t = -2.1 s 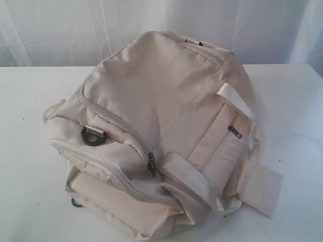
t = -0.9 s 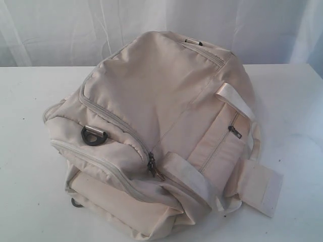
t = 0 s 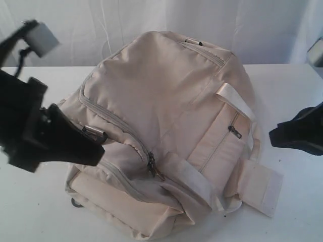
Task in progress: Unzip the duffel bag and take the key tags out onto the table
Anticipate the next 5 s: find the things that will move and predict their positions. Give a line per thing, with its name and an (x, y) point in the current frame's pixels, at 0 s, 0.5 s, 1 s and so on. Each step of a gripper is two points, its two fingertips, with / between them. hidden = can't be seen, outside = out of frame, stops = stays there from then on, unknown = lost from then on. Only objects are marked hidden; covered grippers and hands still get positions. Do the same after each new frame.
cream duffel bag: (157, 134) (157, 134) (155, 136) (151, 141) (148, 144) (147, 144) (149, 144) (150, 144) (150, 144) (146, 144) (145, 144)
robot's left gripper: (100, 154)/(101, 155) (197, 173)/(199, 176) (179, 175)/(189, 213) (137, 207)/(137, 212) (134, 215)/outside (132, 125)/(137, 141) (76, 151)/(76, 153) (61, 178)/(62, 180) (65, 174)/(66, 177) (106, 167)/(107, 169) (138, 140)/(140, 144)
robot's right gripper: (273, 140)/(273, 140) (276, 140)/(276, 140) (288, 141)/(288, 141) (287, 141)/(287, 141) (275, 137)/(275, 137) (238, 141)/(254, 137) (153, 201)/(176, 179) (141, 205)/(162, 189) (137, 194)/(137, 194) (179, 158)/(179, 158) (192, 170)/(192, 169)

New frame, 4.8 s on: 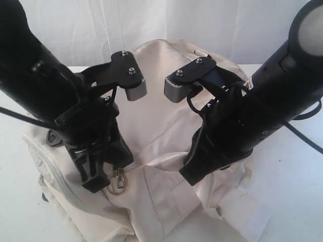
robot's left gripper: (128, 158)/(129, 161) (122, 155)/(127, 181) (112, 160)/(107, 193) (123, 165)/(112, 202) (139, 143)/(135, 192) (144, 126)/(145, 163) (142, 127)/(142, 164) (138, 135)/(138, 171) (136, 137)/(136, 163) (106, 125)/(106, 152) (78, 101)/(78, 126)
robot's right gripper: (187, 166)/(188, 165) (193, 169)/(194, 169) (193, 169)/(194, 168) stops

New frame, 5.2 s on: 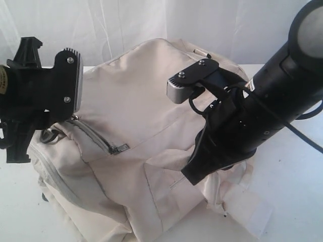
robot's left gripper: (60, 94)/(62, 119) (54, 93)/(56, 117) (58, 97)/(61, 120) (53, 99)/(57, 123) (52, 110)/(53, 120) (52, 116)/(53, 118) (74, 114)/(75, 115) (73, 106)/(81, 117) (85, 124)/(91, 135) (87, 134)/(88, 139) (87, 137)/(88, 138)
robot's right gripper: (193, 167)/(193, 167) (129, 143)/(153, 123) (82, 150)/(109, 122) (79, 143)/(92, 131) (96, 146)/(97, 145) (108, 151)/(109, 150) (108, 151)/(109, 151) stops

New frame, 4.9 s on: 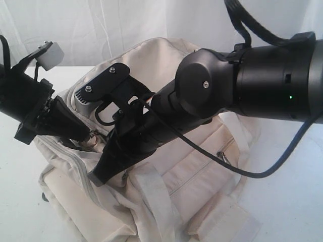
cream duffel bag: (147, 144) (147, 144) (147, 144) (147, 143) (146, 143) (145, 143) (145, 142) (147, 143) (153, 148) (160, 150) (160, 150)
robot's left gripper: (87, 137)/(88, 139) (77, 106)/(78, 107) (62, 93)/(63, 94) (51, 90)/(53, 91) (43, 90)/(45, 92) (47, 84)/(49, 86) (42, 69)/(43, 70) (43, 72)/(45, 74) (58, 98)/(59, 99) (60, 110)/(61, 110) (94, 160)/(101, 169)
robot's right gripper: (109, 153)/(109, 153) (109, 155)/(110, 154) (111, 160)/(112, 159) (133, 174)/(133, 173) (160, 188)/(161, 187) (92, 112)/(127, 89) (64, 124)/(97, 102) (86, 132)/(88, 130) (114, 158)/(116, 156) (147, 177)/(149, 175) (139, 173)/(141, 171)

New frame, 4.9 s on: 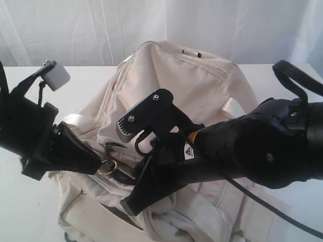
cream duffel bag: (160, 150) (160, 150) (160, 150) (160, 149) (160, 149) (160, 149) (162, 150) (166, 152) (172, 154) (175, 156) (175, 156)
robot's left gripper: (96, 163)/(99, 167) (94, 141)/(110, 152) (95, 145)/(112, 155) (101, 147)/(109, 151) (103, 146)/(106, 147) (83, 144)/(87, 146) (64, 124)/(67, 126) (87, 131)/(91, 132) (96, 150)/(99, 152) (101, 139)/(103, 140) (106, 138)/(108, 140)
robot's right gripper: (140, 173)/(141, 171) (136, 169)/(138, 168) (134, 163)/(136, 161) (134, 155)/(135, 153) (135, 154)/(136, 153) (134, 155)/(136, 154) (139, 167)/(140, 165) (165, 189)/(167, 187) (215, 191)/(217, 189) (223, 207)/(236, 190) (155, 152)/(184, 117)

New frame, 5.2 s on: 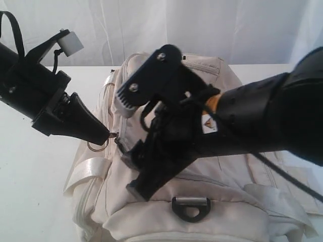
robot's left gripper: (106, 139)/(108, 140) (104, 140)/(105, 142) (114, 141)/(115, 143) (112, 145)/(115, 147) (100, 149)/(101, 151) (95, 150)/(96, 152) (103, 146)/(103, 148) (99, 148)/(100, 150) (98, 149)/(100, 151) (102, 144)/(104, 145) (99, 135)/(103, 136)
robot's right gripper: (128, 161)/(155, 127) (123, 170)/(130, 160) (136, 174)/(137, 172) (144, 176)/(145, 175) (145, 175)/(147, 172) (128, 184)/(149, 148) (125, 193)/(137, 158) (138, 168)/(140, 166) (144, 167)/(145, 164) (149, 165)/(151, 162) (148, 161)/(149, 159)

